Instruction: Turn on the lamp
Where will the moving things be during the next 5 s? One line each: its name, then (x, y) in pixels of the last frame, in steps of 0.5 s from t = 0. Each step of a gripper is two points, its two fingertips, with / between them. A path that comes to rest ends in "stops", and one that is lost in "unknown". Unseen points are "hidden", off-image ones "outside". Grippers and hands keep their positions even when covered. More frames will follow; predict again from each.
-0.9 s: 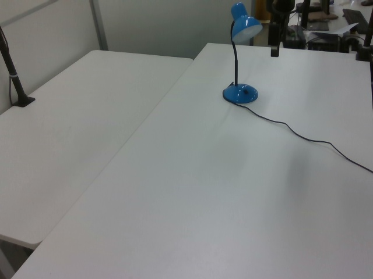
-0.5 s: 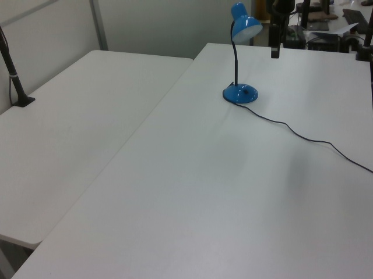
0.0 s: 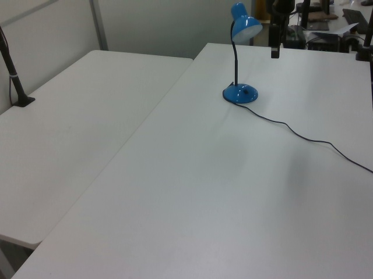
gripper: (282, 43)/(275, 57) (281, 47)/(276, 58) (278, 56)/(278, 56) (266, 59)/(266, 59) (261, 76)/(261, 76) (256, 88)/(256, 88) (248, 91)/(248, 91) (245, 88)/(245, 89) stops

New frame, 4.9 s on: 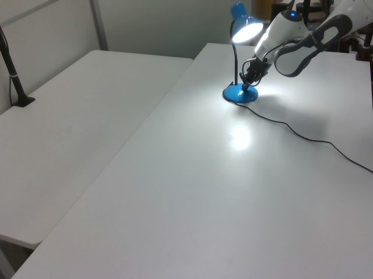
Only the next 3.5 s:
gripper: (245, 88)/(244, 88) (244, 90)/(244, 90) (237, 97)/(237, 97) (244, 90)/(243, 90) (259, 73)/(259, 73) (275, 59)/(275, 61) (279, 53)/(275, 63) (281, 46)/(274, 59)

